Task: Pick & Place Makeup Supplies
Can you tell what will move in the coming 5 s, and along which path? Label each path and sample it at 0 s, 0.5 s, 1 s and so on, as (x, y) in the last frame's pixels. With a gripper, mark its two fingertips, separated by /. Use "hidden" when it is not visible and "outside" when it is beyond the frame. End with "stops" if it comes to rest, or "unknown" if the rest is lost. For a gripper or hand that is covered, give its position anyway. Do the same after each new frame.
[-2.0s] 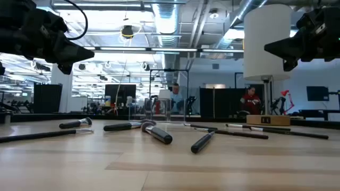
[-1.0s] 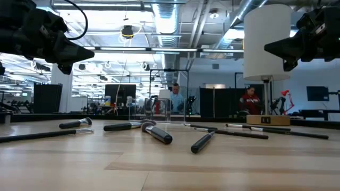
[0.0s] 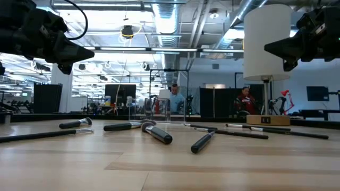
robot's left gripper: (94, 55)/(94, 55) (95, 48)/(95, 48) (95, 37)/(95, 37) (96, 29)/(96, 28) (96, 30)/(96, 28) (97, 30)/(96, 28) (97, 31)/(97, 29) stops
robot's right gripper: (264, 50)/(264, 50) (264, 49)/(264, 49) (263, 46)/(263, 46) (254, 69)/(254, 69) (239, 89)/(240, 90) (247, 118)/(247, 118) (247, 122)/(248, 121) (243, 125)/(244, 125) (244, 124)/(245, 123) (243, 123)/(244, 123) (244, 126)/(245, 126)

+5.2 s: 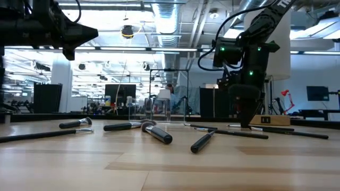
thin white-tipped makeup brush: (261, 127) (261, 127) (259, 124) (242, 106) (189, 69) (176, 77) (173, 96) (173, 103) (175, 106) stops
robot's left gripper: (98, 34)/(98, 32) (99, 37)/(99, 35) (99, 36)/(99, 34) (100, 36)/(99, 35) (100, 35)/(99, 34) (100, 35)/(99, 34) (100, 36)/(99, 34) (100, 36)/(99, 34) (100, 38)/(100, 36) (115, 53)/(116, 51) (96, 93)/(103, 89)
robot's right gripper: (245, 130)/(246, 130) (245, 129)/(246, 129) (245, 128)/(245, 128) (227, 103)/(227, 103) (176, 50)/(176, 50) (166, 68)/(167, 68) (166, 86)/(167, 86) (169, 93)/(170, 93) (171, 75)/(173, 76) (185, 68)/(186, 68) (193, 57)/(194, 58)

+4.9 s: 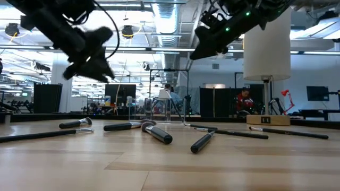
angled blush brush: (75, 124) (75, 124) (75, 124) (75, 124) (75, 124) (67, 123) (93, 98) (127, 66) (146, 64) (151, 76) (154, 86)
robot's left gripper: (107, 85)/(112, 80) (77, 112)/(88, 108) (76, 121)/(88, 118) (77, 123)/(85, 121) (78, 125)/(86, 123) (81, 124)/(83, 124) (108, 89)/(110, 88) (135, 51)/(136, 50) (148, 56)/(149, 55) (151, 68)/(152, 67) (155, 76)/(156, 75)
robot's right gripper: (191, 58)/(192, 58) (193, 57)/(195, 57) (193, 56)/(194, 57) (194, 57)/(195, 57) (194, 57)/(195, 57) (195, 58)/(196, 58) stops

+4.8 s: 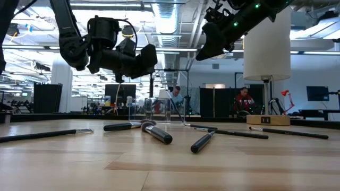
angled blush brush: (152, 83) (157, 91) (157, 91) (158, 100) (159, 105) stops
robot's left gripper: (153, 71)/(155, 71) (158, 80)/(159, 79) (158, 82)/(159, 81) (156, 88)/(160, 86) (156, 74)/(160, 72) (146, 68)/(149, 64) (147, 85)/(150, 79) (135, 109)/(142, 105) (125, 122)/(134, 118) (129, 122)/(139, 117) (132, 113)/(141, 109)
robot's right gripper: (196, 59)/(198, 59) (196, 59)/(198, 59) (196, 59)/(198, 59) (197, 60)/(199, 61) (200, 64)/(201, 64) (203, 68)/(205, 68) stops

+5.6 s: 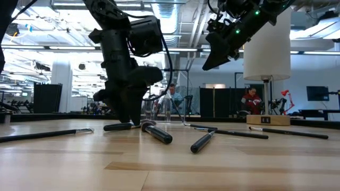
large fluffy powder brush: (130, 126) (121, 124) (115, 124) (128, 85) (142, 48) (136, 58) (138, 68) (142, 79) (147, 90) (146, 96) (147, 101)
robot's left gripper: (128, 129)/(136, 128) (125, 125)/(130, 125) (118, 125)/(121, 125) (131, 93)/(133, 93) (148, 42)/(149, 40) (133, 59)/(134, 58) (138, 69)/(140, 68) (140, 77)/(142, 76) (145, 87)/(147, 86) (144, 94)/(146, 93) (144, 95)/(146, 94)
robot's right gripper: (203, 69)/(205, 69) (203, 70)/(205, 70) (205, 71)/(206, 71) (205, 71)/(206, 71) (202, 68)/(204, 68) (200, 72)/(201, 72) (196, 71)/(198, 71) stops

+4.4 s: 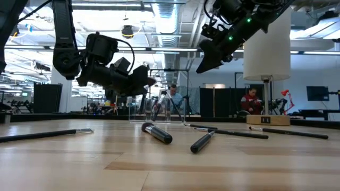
large fluffy powder brush: (146, 95) (146, 100) stops
robot's left gripper: (144, 93)/(146, 92) (144, 95)/(146, 94) (144, 94)/(147, 93) (136, 67)/(138, 65) (141, 51)/(141, 48) (138, 28)/(136, 25) (131, 22)/(129, 18) (129, 13)/(126, 8) (128, 13)/(126, 9) (129, 22)/(127, 18) (129, 22)/(127, 18)
robot's right gripper: (197, 72)/(198, 72) (197, 72)/(198, 72) (197, 72)/(198, 72) (197, 72)/(198, 72) (196, 67)/(198, 67) (192, 65)/(194, 66) (204, 71)/(206, 73) (199, 96)/(201, 97) (196, 107)/(200, 107) (192, 124)/(196, 124) (196, 128)/(200, 127)

